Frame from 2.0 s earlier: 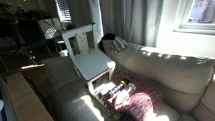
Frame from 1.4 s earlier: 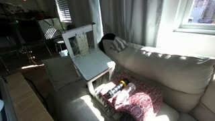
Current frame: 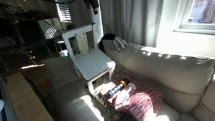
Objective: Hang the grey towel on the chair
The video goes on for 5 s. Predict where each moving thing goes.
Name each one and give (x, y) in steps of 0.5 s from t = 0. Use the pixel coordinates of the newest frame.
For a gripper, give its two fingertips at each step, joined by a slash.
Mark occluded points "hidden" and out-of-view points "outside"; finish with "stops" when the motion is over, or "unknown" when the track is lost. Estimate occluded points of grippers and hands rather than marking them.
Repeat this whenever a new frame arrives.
grey and white striped towel: (119, 44) (119, 44) (119, 44) (119, 44) (119, 44) (119, 44) (119, 44) (119, 44) (119, 45) (120, 42) (122, 37)
gripper: (96, 14)/(90, 9) (106, 25)/(102, 19) (113, 33)/(111, 27) (115, 39)/(114, 33) (115, 39)/(114, 33) (116, 43)/(114, 37) (115, 45)/(113, 38) (117, 46)/(115, 41) (118, 43)/(118, 42) (122, 39)/(122, 39) (125, 28)/(125, 27)

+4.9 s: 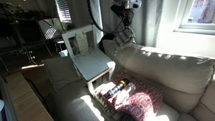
grey and white striped towel: (124, 39) (114, 30) (105, 20) (97, 13) (94, 13) (92, 14) (88, 17) (86, 19) (83, 26) (81, 29) (81, 36)
gripper: (126, 29)/(125, 29) (117, 18)/(116, 17) (105, 4)/(104, 4) outside outside outside (87, 4)/(86, 4) (85, 5)/(84, 5) (82, 14)/(81, 14) (79, 16)/(79, 16) (78, 23)/(77, 23)

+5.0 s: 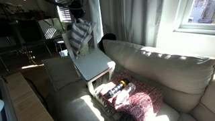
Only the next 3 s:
gripper: (78, 23)/(77, 23) (80, 25)/(78, 24) (85, 22)/(78, 19) (92, 17)/(82, 15) (93, 6)/(83, 4) outside outside

